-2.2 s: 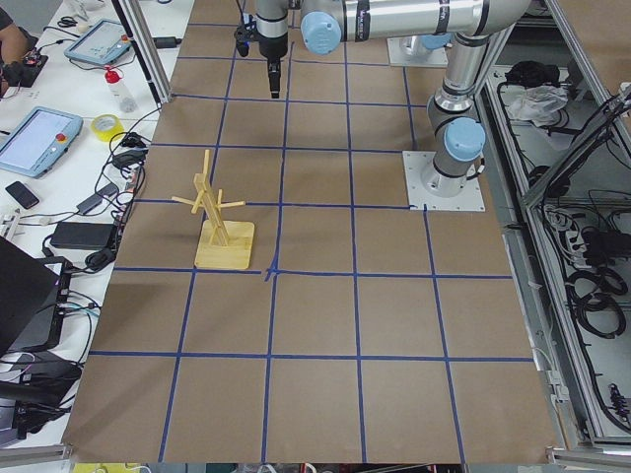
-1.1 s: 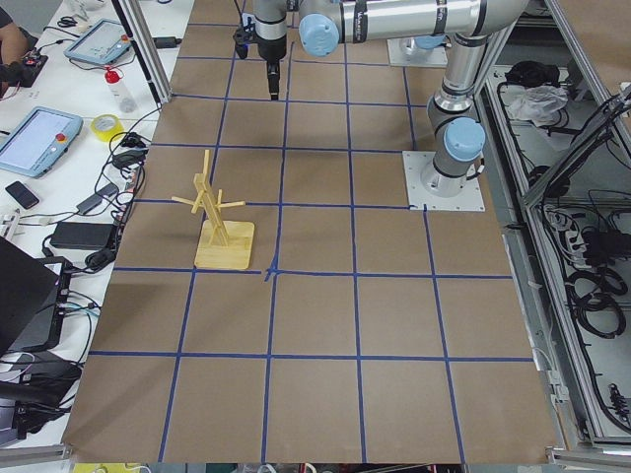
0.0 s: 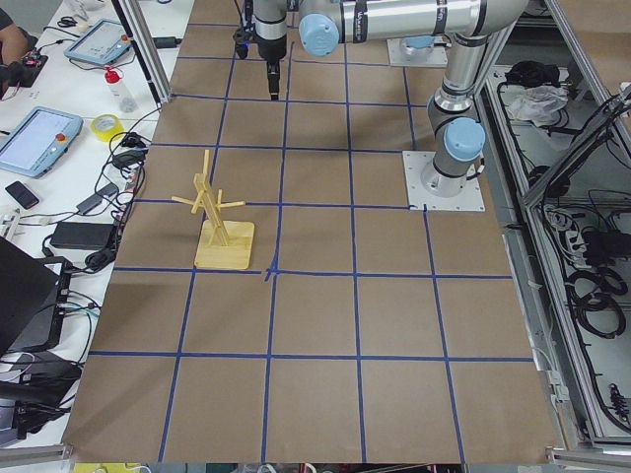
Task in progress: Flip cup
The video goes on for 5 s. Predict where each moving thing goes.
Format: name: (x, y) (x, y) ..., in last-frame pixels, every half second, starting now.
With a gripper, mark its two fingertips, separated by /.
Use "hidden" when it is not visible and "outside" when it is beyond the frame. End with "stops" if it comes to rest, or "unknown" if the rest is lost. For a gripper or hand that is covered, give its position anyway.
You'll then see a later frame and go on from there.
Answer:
light blue cup: (251, 23) (251, 23) (251, 22) (249, 19) (248, 16) (244, 24) (252, 52) (263, 83) (274, 93) (285, 102) (284, 103)
robot's right gripper: (250, 26)/(252, 14) (250, 32)/(251, 19) (251, 34)/(250, 21) (256, 35)/(251, 22) (256, 30)/(251, 20) (252, 33)/(244, 23) (258, 64)/(244, 54) (276, 88)/(259, 81) (289, 96)/(270, 93) (294, 103)/(275, 101) (292, 106)/(274, 104)

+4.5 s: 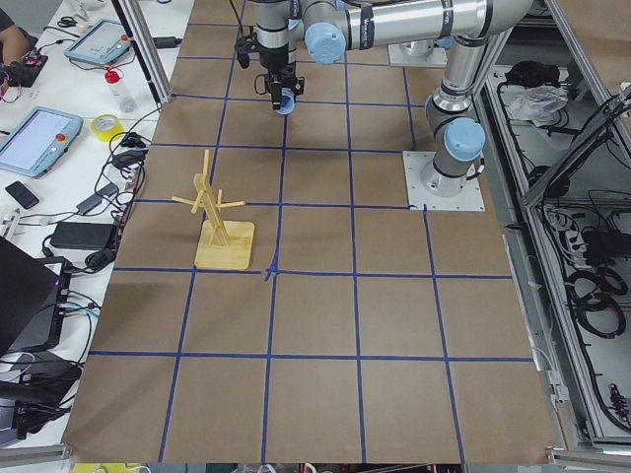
light blue cup: (285, 102) (284, 103) (283, 104) (282, 105) (281, 105) (281, 105) (281, 105) (281, 105) (281, 105) (280, 105) (271, 107)
robot's left gripper: (277, 110)/(275, 90) (277, 111)/(274, 90) (277, 111)/(274, 90) (277, 111)/(274, 90) (277, 111)/(274, 91) (274, 115)/(272, 94) (265, 117)/(263, 92) (267, 110)/(264, 85) (272, 108)/(268, 84) (275, 109)/(271, 87) (272, 97)/(271, 93)
robot's right gripper: (294, 103)/(275, 101) (292, 106)/(274, 104) (292, 106)/(274, 104) (293, 103)/(270, 101) (286, 87)/(263, 83) (284, 44)/(262, 38) (289, 5)/outside outside outside stops

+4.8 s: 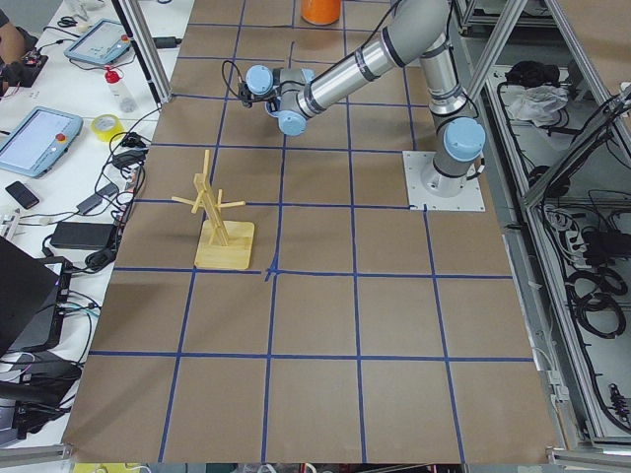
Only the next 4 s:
light blue cup: (279, 104) (261, 111) (243, 117) (230, 126) (232, 142) (234, 158) (237, 160) stops
robot's left gripper: (274, 102)/(271, 90) (265, 94)/(264, 92) (243, 94)/(243, 92) (227, 122)/(227, 121) (228, 142)/(228, 140) (232, 149)/(232, 148) (236, 146)/(238, 135) (257, 114)/(259, 94) (281, 92)/(283, 73)

